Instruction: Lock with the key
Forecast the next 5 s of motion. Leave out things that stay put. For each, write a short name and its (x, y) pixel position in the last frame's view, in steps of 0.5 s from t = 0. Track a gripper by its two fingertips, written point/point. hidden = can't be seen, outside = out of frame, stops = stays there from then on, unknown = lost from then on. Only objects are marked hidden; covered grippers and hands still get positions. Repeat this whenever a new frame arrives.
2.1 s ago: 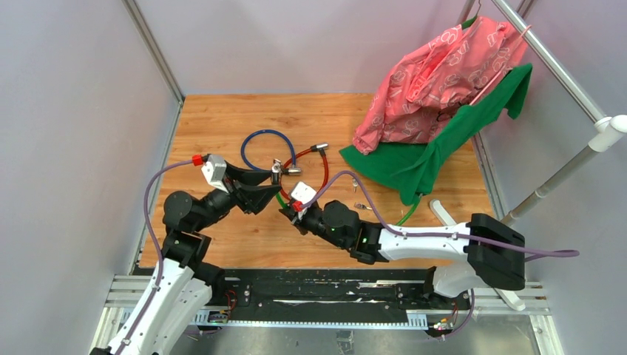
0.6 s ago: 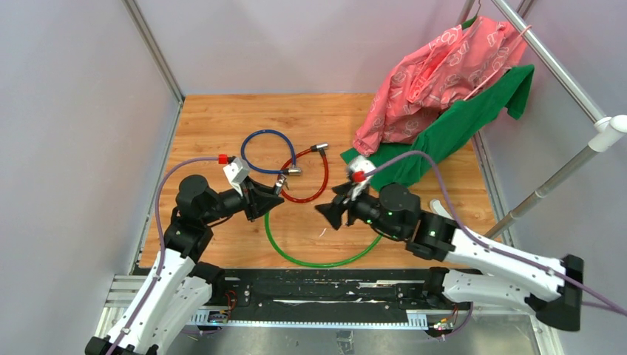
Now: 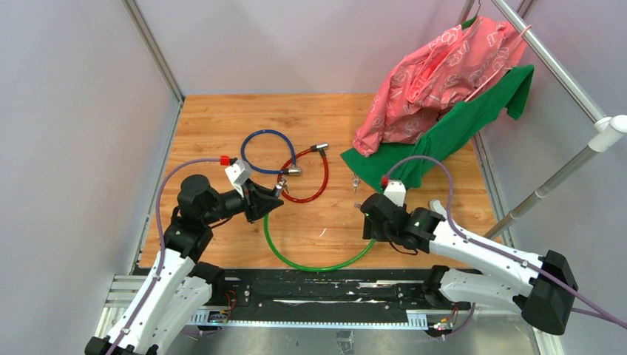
green cable lock: (324, 228) (320, 228) (304, 230) (289, 229) (285, 226) (284, 224) (286, 223) (289, 219) (285, 215) (263, 192) (267, 202)
silver keys of the green lock: (284, 182) (286, 182) (293, 184) (301, 185) (298, 186) hidden hidden hidden hidden hidden hidden
robot's left gripper: (281, 196)/(283, 200) (281, 194)/(283, 198) (288, 195)/(289, 199) (292, 194)/(293, 199) (293, 192)/(295, 197) (294, 188)/(295, 193) (294, 192)/(296, 197) (294, 189)/(296, 195) (295, 186)/(297, 191) (277, 167)/(280, 173) (285, 181)/(287, 186)
robot's right gripper: (367, 229)/(387, 230) (371, 235)/(375, 236) (334, 215)/(335, 213) (308, 215)/(309, 213) (306, 208)/(307, 206) (302, 209)/(304, 207) (304, 211)/(305, 209) (304, 204)/(305, 202) (303, 197)/(304, 195) (281, 173)/(283, 171) (290, 190)/(292, 187)

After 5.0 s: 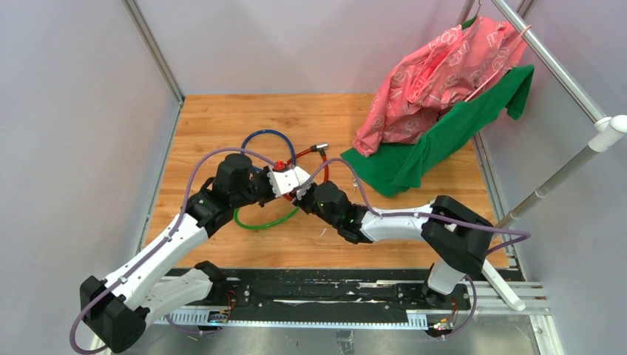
green cable lock: (267, 202) (270, 202) (270, 202) (270, 202) (270, 208) (276, 211) (285, 213) stops
robot's left gripper: (285, 181)/(287, 186) (287, 183)/(288, 189) (286, 184)/(288, 189) (287, 185)/(289, 190) (288, 186)/(290, 192) (294, 186)/(296, 191) (299, 190)/(301, 196) (301, 188)/(303, 193) (295, 178)/(297, 183) stops
robot's right gripper: (290, 190)/(292, 187) (290, 195)/(300, 182) (300, 207)/(307, 190) (299, 204)/(303, 192) (296, 201)/(297, 199) (301, 201)/(301, 199) (304, 203)/(305, 201) (312, 197)/(313, 195) (307, 196)/(308, 194) stops

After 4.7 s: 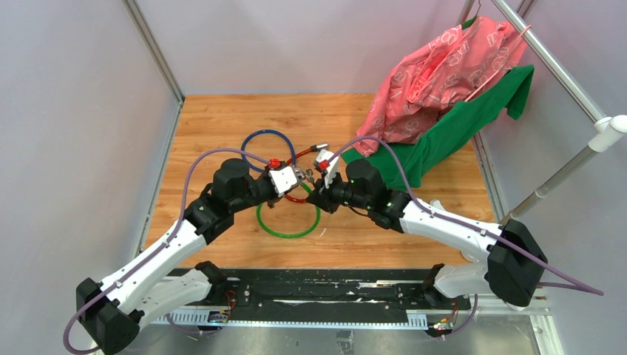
green cable lock: (288, 206) (288, 213) (271, 236) (265, 242) stops
silver keys of the green lock: (310, 175) (311, 184) (309, 201) (309, 208) (308, 210) (307, 212) stops
robot's left gripper: (298, 182)/(300, 187) (298, 187)/(300, 193) (293, 202)/(294, 207) (289, 209)/(290, 215) (290, 210)/(291, 216) (290, 211)/(291, 217) (289, 213)/(290, 219) stops
robot's right gripper: (305, 197)/(306, 195) (309, 201)/(310, 200) (301, 198)/(308, 184) (315, 209)/(323, 194) (300, 205)/(304, 201) (303, 211)/(306, 208) (306, 211)/(306, 211) (303, 214)/(303, 214) (303, 215)/(303, 215) (313, 221)/(311, 206) (311, 207)/(321, 194)

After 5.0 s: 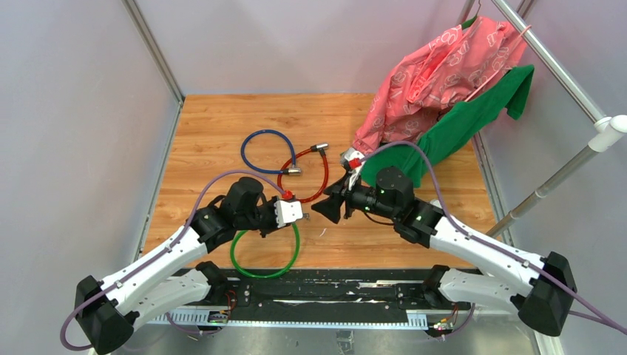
silver keys of the green lock: (307, 217) (307, 219) (306, 219) (306, 217) (305, 217) (305, 218) (306, 215) (307, 210) (305, 204) stops
robot's left gripper: (290, 217)/(291, 222) (290, 217)/(291, 222) (290, 217)/(291, 222) (290, 220)/(291, 225) (291, 221)/(292, 227) (291, 223)/(292, 228) (292, 221)/(293, 226) (291, 212)/(292, 218) (289, 203)/(291, 209) stops
robot's right gripper: (312, 205)/(322, 192) (304, 216)/(310, 211) (304, 216)/(304, 215) (303, 215)/(303, 215) (303, 216)/(303, 216) (304, 219)/(302, 214) (311, 223)/(312, 203) (328, 203)/(335, 201) (322, 191)/(328, 198) (303, 198)/(309, 209) (301, 198)/(304, 204)

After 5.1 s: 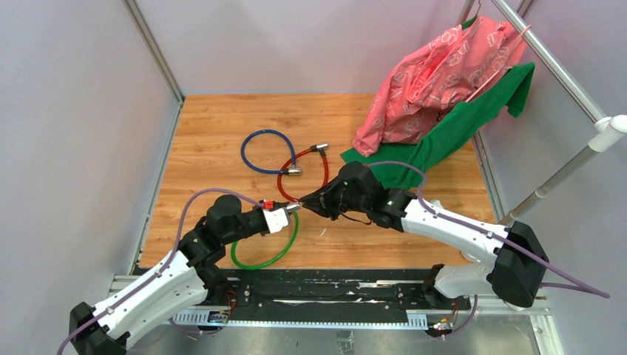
silver keys of the green lock: (304, 204) (305, 205) (305, 203) (305, 201) (307, 200) (310, 207) (311, 211) stops
robot's left gripper: (290, 205)/(292, 211) (291, 206)/(292, 212) (292, 207)/(294, 213) (292, 206)/(295, 211) (294, 207)/(296, 212) (297, 211)/(298, 217) stops
robot's right gripper: (302, 199)/(303, 203) (303, 201)/(304, 203) (303, 200)/(303, 200) (303, 197)/(303, 197) (313, 211)/(323, 211) (314, 215)/(319, 197) (311, 212)/(312, 204) (309, 210)/(309, 210) (311, 215)/(311, 215) (309, 213)/(320, 216) (332, 200)/(340, 178)

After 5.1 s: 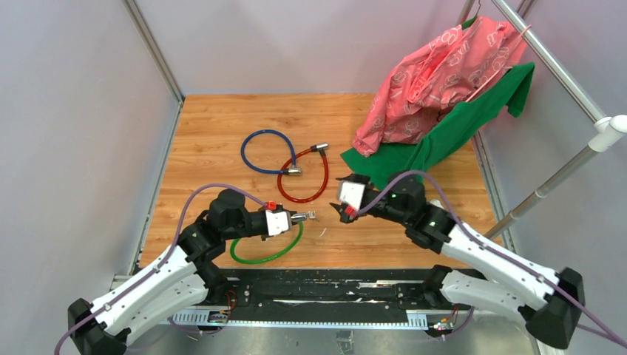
robot's right gripper: (330, 202)/(335, 179) (317, 216)/(314, 207) (312, 211)/(311, 207) (312, 215)/(312, 214) (312, 219)/(312, 218) (321, 212)/(330, 195) (311, 211)/(321, 212) (305, 217)/(310, 218) (308, 220)/(308, 220) (335, 214)/(335, 214) (315, 209)/(320, 210)

